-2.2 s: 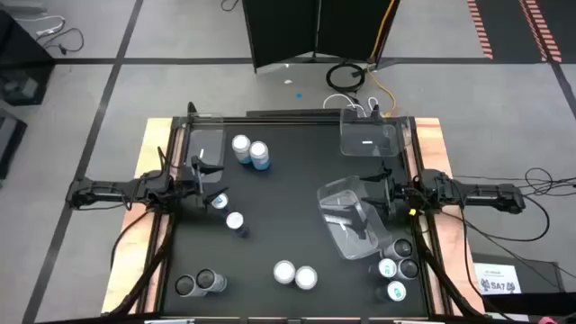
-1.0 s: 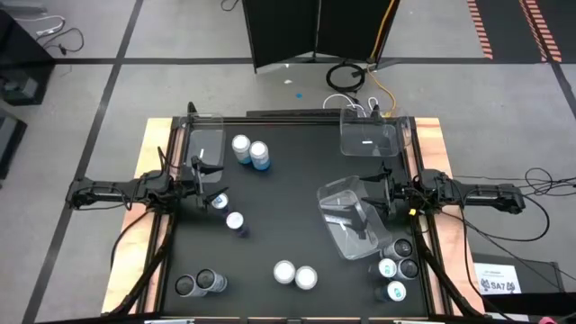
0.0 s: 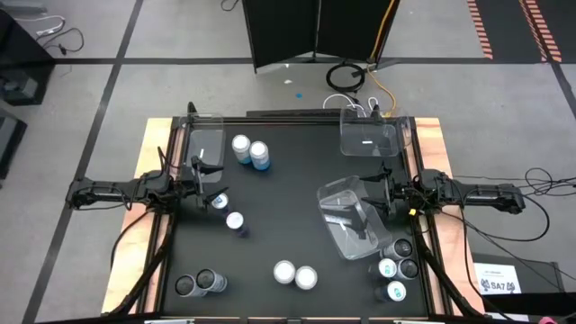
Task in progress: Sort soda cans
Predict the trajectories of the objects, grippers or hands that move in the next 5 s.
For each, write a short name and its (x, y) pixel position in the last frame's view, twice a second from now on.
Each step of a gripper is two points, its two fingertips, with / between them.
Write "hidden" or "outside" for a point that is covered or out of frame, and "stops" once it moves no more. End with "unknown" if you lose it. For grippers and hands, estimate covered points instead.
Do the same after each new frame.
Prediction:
robot's left gripper: (225, 169)/(228, 189) (225, 169)/(228, 189) (225, 169)/(228, 189) (225, 169)/(228, 189) (225, 169)/(226, 182) (225, 170)/(225, 182) (212, 155)/(220, 169) (210, 161)/(222, 174) (244, 182)/(257, 192) (259, 203)/(273, 213) (254, 205)/(264, 223)

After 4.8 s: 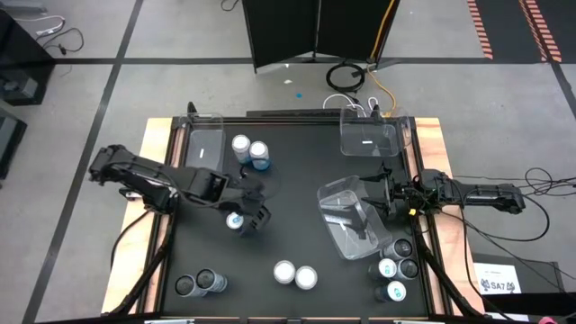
dark blue can with white top: (238, 225) (238, 225) hidden hidden hidden (255, 242) hidden hidden hidden hidden (258, 274)
robot's left gripper: (256, 201)/(269, 216) (242, 204)/(248, 225) (235, 214)/(239, 234) (236, 217)/(238, 233) (237, 219)/(241, 232) (242, 225)/(249, 237) (252, 251)/(262, 262) (246, 264)/(256, 277) (247, 265)/(257, 279) (251, 269)/(261, 283) (251, 266)/(262, 283)

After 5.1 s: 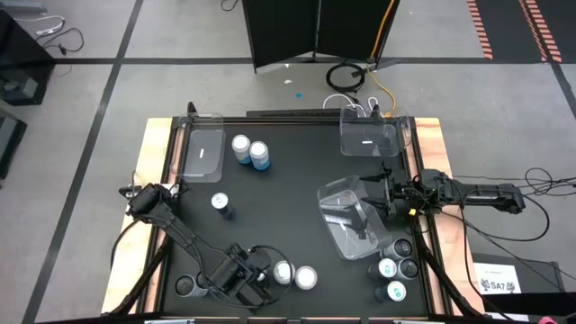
robot's left gripper: (251, 266)/(263, 283) (241, 254)/(253, 272) (234, 208)/(251, 221) (235, 189)/(250, 203) (209, 145)/(224, 159) (221, 175)/(233, 185) (220, 187)/(233, 199) (214, 193)/(226, 206) (215, 197)/(228, 210) (217, 198)/(227, 209) (227, 198)/(237, 208)

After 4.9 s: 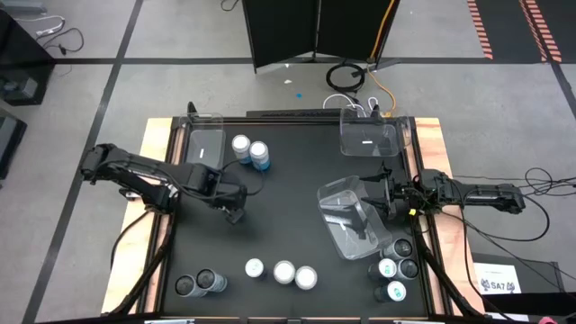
robot's left gripper: (224, 199)/(234, 209) (243, 197)/(252, 208) (252, 209)/(262, 220) (270, 227)/(281, 237) (264, 239)/(276, 248) (260, 243)/(273, 252) stops

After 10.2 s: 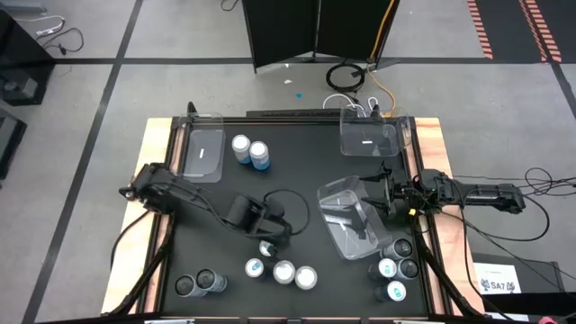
robot's left gripper: (261, 225)/(278, 241) (252, 159)/(266, 182) (270, 181)/(273, 203) (267, 169)/(273, 192) (267, 169)/(273, 192) (268, 169)/(274, 191) (274, 166)/(280, 189) (264, 178)/(267, 201) (243, 182)/(245, 205) (234, 182)/(236, 204) (234, 182)/(236, 203)
robot's right gripper: (360, 199)/(358, 180) (360, 198)/(358, 179) (360, 198)/(358, 179) (360, 198)/(358, 179) (360, 197)/(358, 178) (365, 190)/(361, 173) (368, 169)/(369, 153) (336, 166)/(346, 153) (341, 185)/(358, 176) (358, 199)/(377, 195) (363, 201)/(370, 199)

